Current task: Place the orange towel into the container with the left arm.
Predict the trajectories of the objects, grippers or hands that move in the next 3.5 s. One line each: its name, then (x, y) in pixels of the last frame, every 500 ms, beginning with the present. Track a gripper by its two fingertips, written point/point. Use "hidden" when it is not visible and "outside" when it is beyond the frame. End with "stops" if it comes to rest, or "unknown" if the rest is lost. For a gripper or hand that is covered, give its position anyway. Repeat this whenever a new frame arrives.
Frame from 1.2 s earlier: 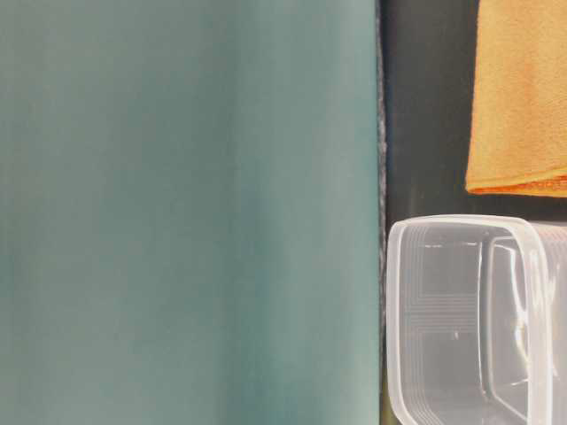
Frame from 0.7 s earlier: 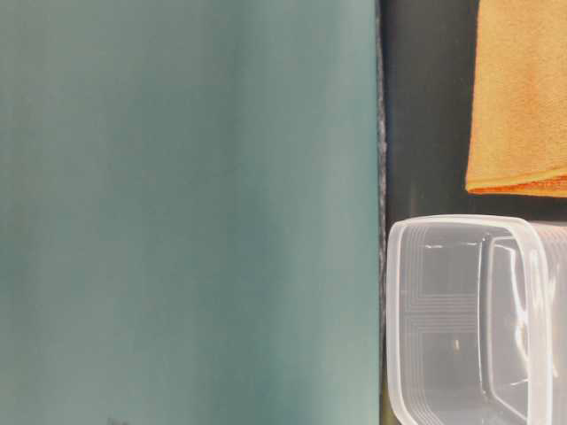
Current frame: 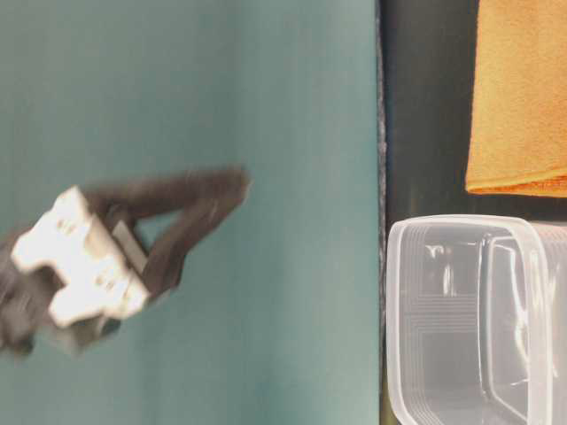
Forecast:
orange towel: (521, 97) (521, 97) (523, 96) (521, 93) (222, 169) (327, 300) (412, 324) (493, 333)
black robot gripper: (245, 175)/(248, 183) (459, 61)/(465, 69) outside (550, 45)/(552, 51) (195, 173)/(197, 178) (299, 314)/(303, 319) (322, 330)/(336, 345) (326, 326)/(354, 355)

